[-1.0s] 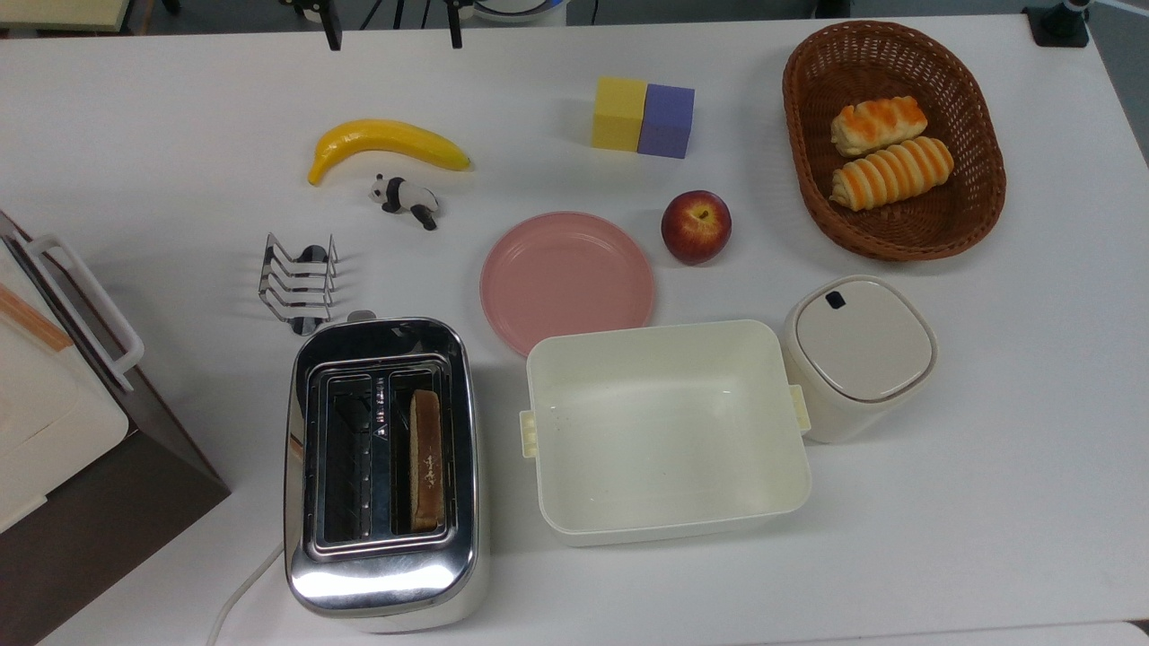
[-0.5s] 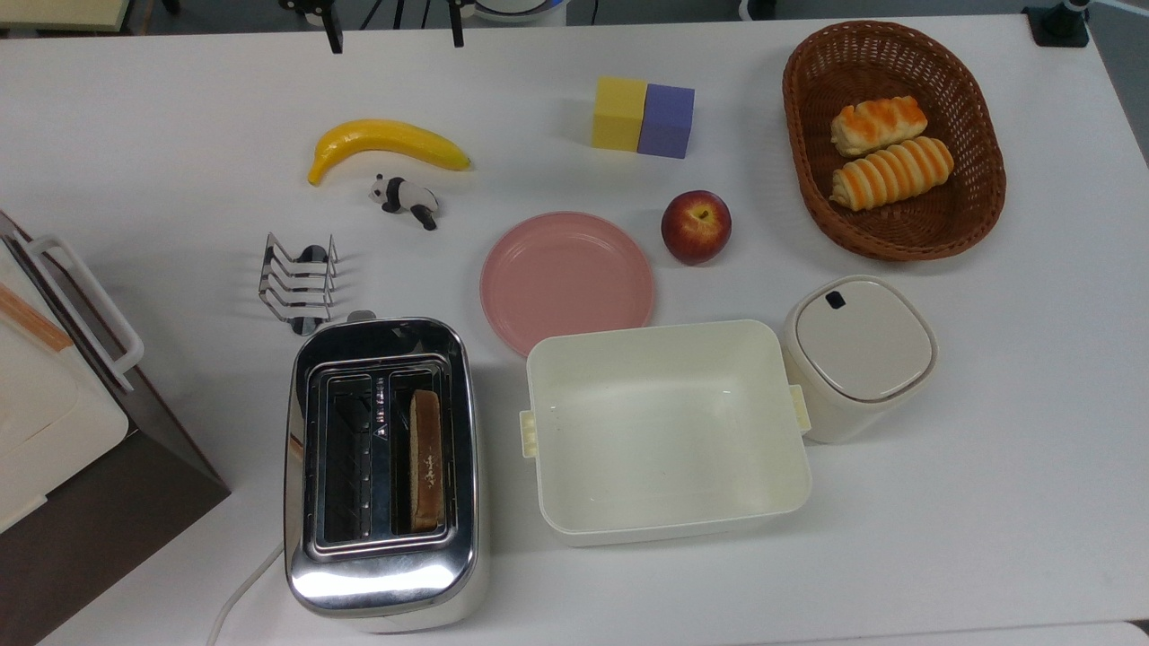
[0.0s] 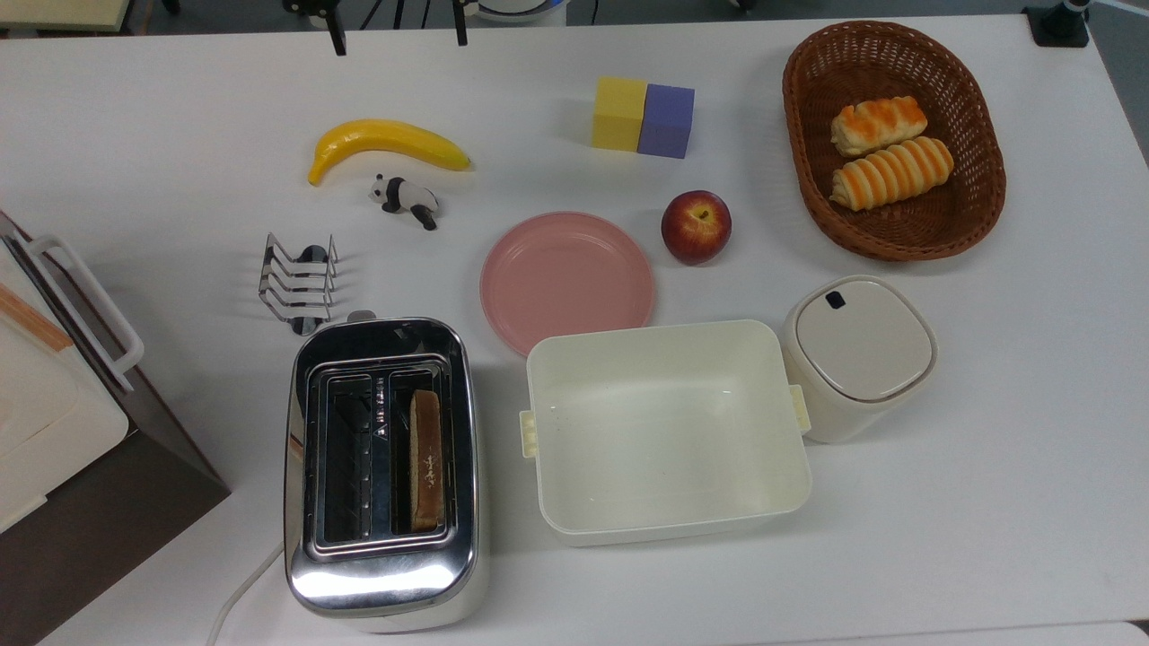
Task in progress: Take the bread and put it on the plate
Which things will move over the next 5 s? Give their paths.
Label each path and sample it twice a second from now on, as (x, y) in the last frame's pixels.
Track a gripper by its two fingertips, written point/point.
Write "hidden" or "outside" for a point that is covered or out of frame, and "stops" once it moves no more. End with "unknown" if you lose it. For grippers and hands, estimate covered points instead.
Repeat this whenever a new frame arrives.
slice of brown bread: (429, 456) (429, 456) (429, 456) (429, 456) (429, 456) (429, 456) (429, 456) (420, 456) (417, 457) (407, 442) (419, 372)
gripper: (348, 50)/(458, 42) (360, 182)/(475, 172) (371, 294)/(480, 283) (365, 351)/(474, 340) (360, 396)/(466, 384) (364, 402)/(469, 389) (378, 412)/(475, 397) (382, 419)/(438, 412) (404, 419)/(417, 417) (385, 402)/(397, 401) (416, 312)/(428, 311)

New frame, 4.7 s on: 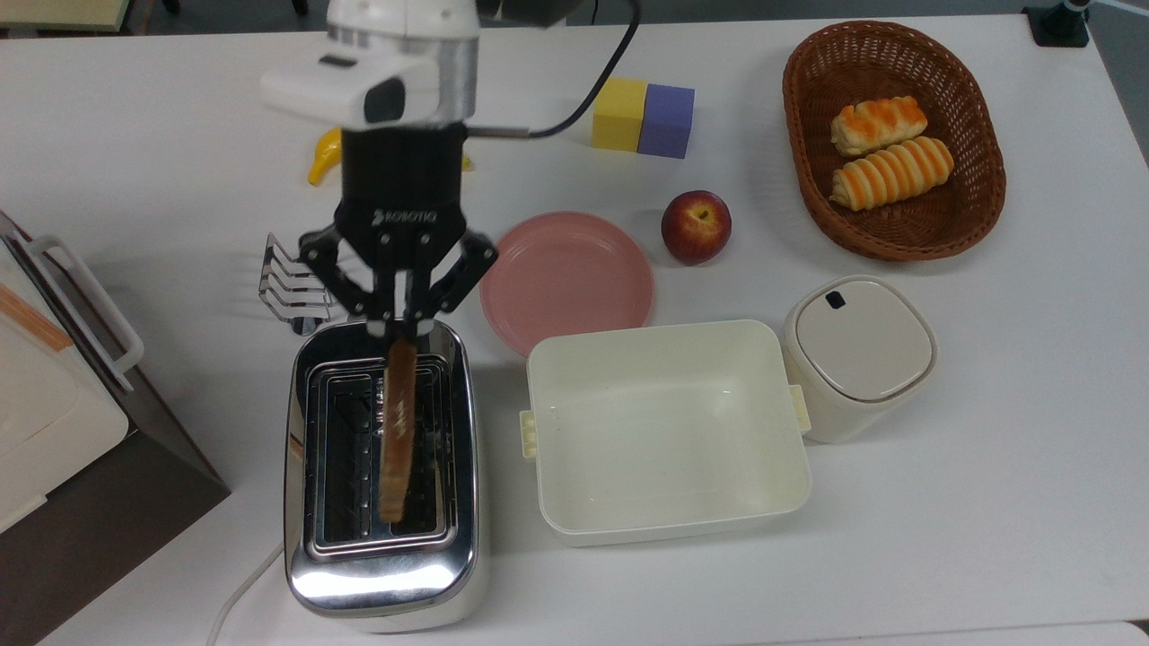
slice of brown bread: (399, 429) (437, 320) (440, 214) (487, 183) (513, 191) (508, 214) (513, 229) (522, 242) (547, 264) (578, 282) (578, 282)
gripper: (390, 364)/(402, 364) (428, 250)/(440, 250) (434, 150)/(447, 150) (476, 127)/(487, 126) (520, 154)/(529, 153) (508, 180)/(517, 178) (520, 204)/(528, 202) (521, 209)/(530, 207) (493, 213)/(559, 200) (485, 210)/(567, 196) (417, 154)/(516, 163)

